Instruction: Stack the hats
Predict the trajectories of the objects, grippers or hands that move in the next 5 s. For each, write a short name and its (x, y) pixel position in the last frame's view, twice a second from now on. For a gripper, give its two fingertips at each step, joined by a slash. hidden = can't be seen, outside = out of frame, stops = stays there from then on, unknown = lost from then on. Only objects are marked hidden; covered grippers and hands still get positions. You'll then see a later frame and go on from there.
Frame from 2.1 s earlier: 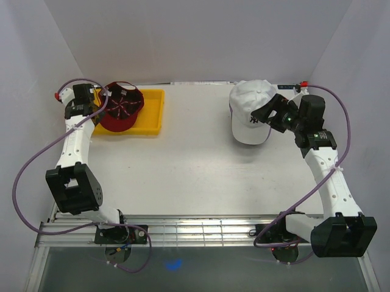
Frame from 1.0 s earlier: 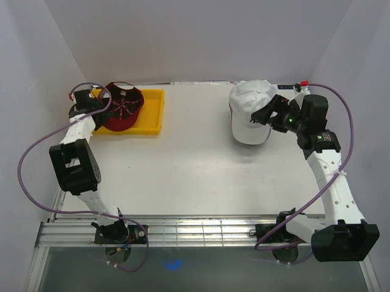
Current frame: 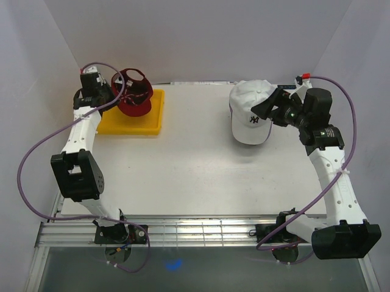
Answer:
red LA baseball cap: (132, 92) (159, 88) (177, 101) (182, 118) (187, 129) (189, 132) (182, 124) (180, 88) (196, 61) (211, 58) (217, 61)
robot's left gripper: (118, 101)/(118, 101) (137, 90)/(137, 90) (156, 110)/(156, 110) (161, 127)/(161, 127) (164, 133)/(164, 133) (166, 136)/(166, 136) (161, 123)/(171, 123) (146, 97)/(159, 92) (157, 96)/(163, 88) (187, 87)/(187, 78) (196, 81)/(193, 75)
robot's right gripper: (252, 108)/(264, 113) (241, 100)/(253, 104) (198, 101)/(210, 106) (171, 112)/(184, 116) (162, 115)/(174, 120) (167, 119)/(171, 120) (166, 116)/(167, 117) (180, 86)/(180, 86) (223, 44)/(223, 44) (231, 50)/(230, 50) (239, 54)/(239, 55)

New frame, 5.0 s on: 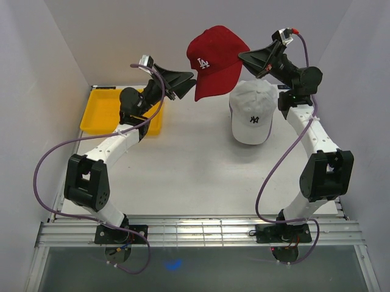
red LA baseball cap: (216, 61) (219, 61) (220, 65) (220, 70) (233, 68) (245, 67) (249, 69) (253, 71) (257, 77) (257, 85) (257, 94)
robot's left gripper: (196, 81)/(193, 74) (199, 90)/(196, 83) (205, 90)/(202, 84) (206, 90)/(202, 85) (218, 79)/(218, 79) (229, 77)/(229, 77) (233, 79)/(233, 79) (236, 85)/(235, 83) (240, 90)/(240, 89) (239, 98)/(239, 98) (239, 108)/(239, 107)
robot's right gripper: (238, 54)/(238, 54) (242, 54)/(242, 54) (243, 56)/(243, 56) (244, 65)/(244, 65) (257, 66)/(252, 72) (256, 73)/(252, 81) (255, 91)/(254, 94) (257, 92)/(257, 92) (260, 97)/(260, 97) (260, 105)/(260, 105) (260, 115)/(260, 115)

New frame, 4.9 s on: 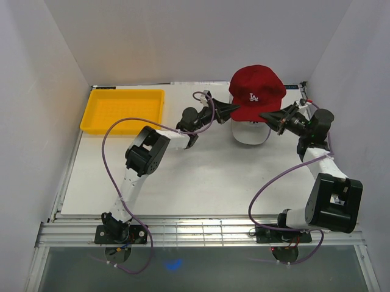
red LA baseball cap: (257, 94) (257, 98) (257, 97) (257, 89) (257, 89) (255, 98) (254, 102) (253, 106) stops
robot's left gripper: (239, 106)/(239, 106) (239, 112)/(239, 111) (240, 108)/(240, 107) (240, 103)/(240, 103) (241, 100)/(240, 100) (237, 115)/(237, 115) (238, 120)/(238, 120) (237, 122)/(236, 120) (236, 127)/(236, 123) (236, 129)/(237, 125) (239, 128)/(240, 124)
robot's right gripper: (260, 114)/(260, 114) (260, 121)/(260, 121) (263, 119)/(262, 123) (265, 111)/(265, 113) (266, 108)/(266, 109) (262, 123)/(262, 124) (264, 128)/(264, 129) (274, 127)/(273, 134) (273, 124)/(273, 134) (269, 128)/(271, 139) (264, 130)/(266, 140)

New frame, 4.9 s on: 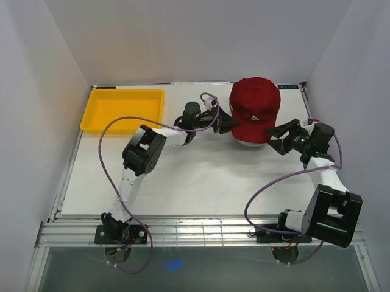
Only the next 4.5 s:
robot's left gripper: (239, 128)/(240, 124) (238, 128)/(239, 124) (235, 132)/(237, 128) (233, 135)/(235, 130) (229, 131)/(231, 126) (229, 127)/(231, 122) (228, 126)/(230, 121) (225, 122)/(227, 117) (211, 124)/(214, 121) (182, 129)/(188, 129)
robot's right gripper: (264, 130)/(266, 140) (265, 134)/(265, 138) (267, 134)/(268, 136) (272, 134)/(272, 136) (273, 136)/(273, 138) (273, 137)/(274, 139) (275, 137)/(277, 145) (282, 135)/(284, 145) (271, 109)/(280, 117) (236, 117)/(252, 120)

